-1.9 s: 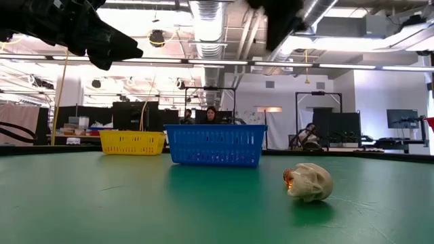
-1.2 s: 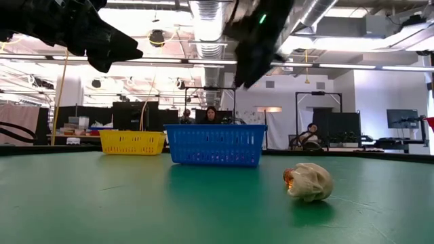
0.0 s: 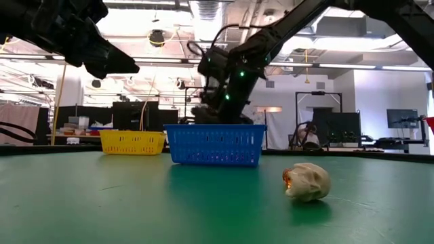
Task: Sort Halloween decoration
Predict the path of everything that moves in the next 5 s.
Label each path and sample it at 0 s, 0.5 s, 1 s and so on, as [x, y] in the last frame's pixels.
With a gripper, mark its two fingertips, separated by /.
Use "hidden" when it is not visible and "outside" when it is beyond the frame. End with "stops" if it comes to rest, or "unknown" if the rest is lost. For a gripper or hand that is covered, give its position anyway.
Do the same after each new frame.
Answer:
blue plastic basket: [216, 145] [216, 145] [216, 145] [224, 144] stops
robot's left gripper: [139, 67]/[134, 62] [139, 67]/[135, 62] [139, 67]/[134, 61] [139, 67]/[135, 60] [139, 67]/[134, 61] [138, 68]/[133, 62] [138, 70]/[133, 64] [137, 70]/[133, 63] [113, 70]/[103, 54] outside outside
robot's right gripper: [205, 148]/[219, 148] [196, 144]/[212, 145] [199, 148]/[214, 149] [200, 159]/[216, 160] [210, 158]/[220, 157] [217, 113]/[218, 114] [310, 51]/[311, 53] outside outside outside/[424, 17] [360, 15]/[344, 31]

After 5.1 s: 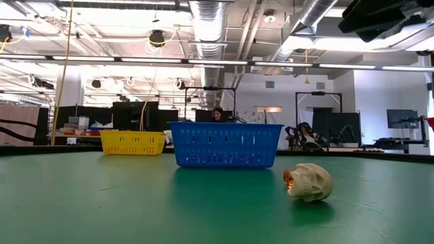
robot's left gripper: outside outside outside outside [127, 115]/[126, 115] [128, 129]/[131, 129] [128, 121]/[135, 120] [177, 31]/[170, 15] outside outside outside
robot's right gripper: [359, 13]/[344, 30] [359, 13]/[343, 29] [359, 13]/[343, 29] [359, 13]/[343, 29] [351, 17]/[337, 32] [357, 23]/[342, 37] [358, 24]/[343, 38] [350, 23]/[337, 36] [344, 27]/[333, 40] stops

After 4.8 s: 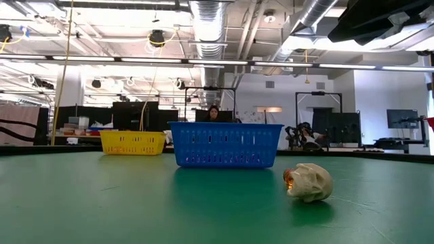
small translucent purple decoration: hidden hidden hidden hidden [132, 85] [216, 94] hidden hidden hidden hidden hidden
robot's left gripper: outside outside outside outside [117, 82]/[117, 82] [221, 84]/[221, 84] [244, 53]/[243, 40] [345, 72]/[352, 65] [328, 125]/[333, 125] [319, 174]/[322, 184] [313, 197]/[315, 210]
robot's right gripper: [344, 26]/[333, 39] [344, 26]/[332, 39] [344, 26]/[332, 39] [344, 26]/[333, 39] [344, 26]/[333, 39] [346, 32]/[335, 44] [353, 37]/[340, 48] stops

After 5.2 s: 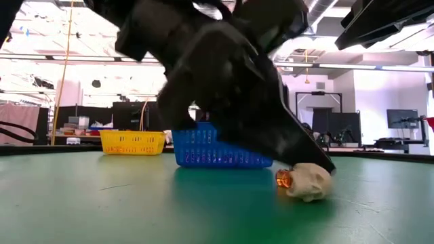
blue plastic basket: [225, 144] [225, 144] [225, 144] [225, 144] [222, 145] [217, 145] [217, 145] [216, 145] [216, 145] [220, 145] [223, 145]
small translucent orange pumpkin: [285, 178] hidden hidden hidden [263, 173] [221, 162] [204, 164] stops
robot's left gripper: [329, 165]/[333, 174] [307, 141]/[307, 145] [311, 159]/[310, 165] [304, 201]/[301, 214] [285, 203]/[283, 208] [247, 18]/[245, 16] [202, 26]/[199, 22] [212, 166]/[195, 177] [210, 160]/[198, 168] stops

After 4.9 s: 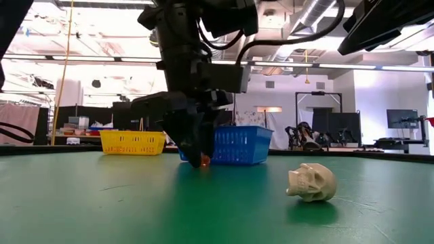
blue plastic basket: [223, 145] [224, 145] [224, 145] [224, 145] [224, 145] [224, 145] [225, 145] [228, 145] [235, 145] stops
robot's left gripper: [210, 160]/[199, 167] [206, 164]/[195, 169] [201, 167]/[191, 171] [205, 133]/[199, 132] [168, 87]/[167, 87] [140, 121]/[142, 121] [129, 122]/[136, 124] [152, 75]/[157, 70] [152, 30]/[154, 20] [139, 3]/outside outside
robot's right gripper: [354, 42]/[342, 52] [354, 42]/[342, 53] [354, 42]/[342, 52] [354, 43]/[343, 53] [335, 42]/[327, 52] [237, 111]/[240, 115] [219, 151]/[224, 151] [249, 143]/[252, 142] [265, 129]/[267, 129] [349, 23]/[313, 59] [331, 151]/[288, 150]

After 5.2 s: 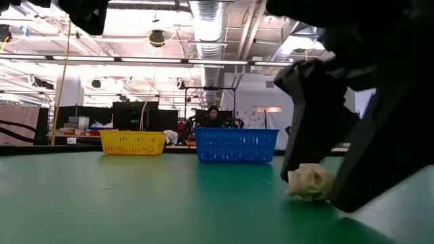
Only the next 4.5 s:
beige toy skull: [312, 182] [308, 164] hidden hidden hidden hidden hidden hidden hidden hidden
robot's left gripper: outside outside outside outside outside [126, 25]/[119, 13] [114, 74]/[110, 65] [110, 72]/[103, 64] stops
robot's right gripper: [339, 203]/[291, 181] [320, 192]/[301, 183] outside/[433, 28] outside outside [384, 22]/[368, 35] [347, 91]/[347, 91] [342, 69]/[341, 70] [343, 75]/[341, 76] [345, 83]/[343, 84]

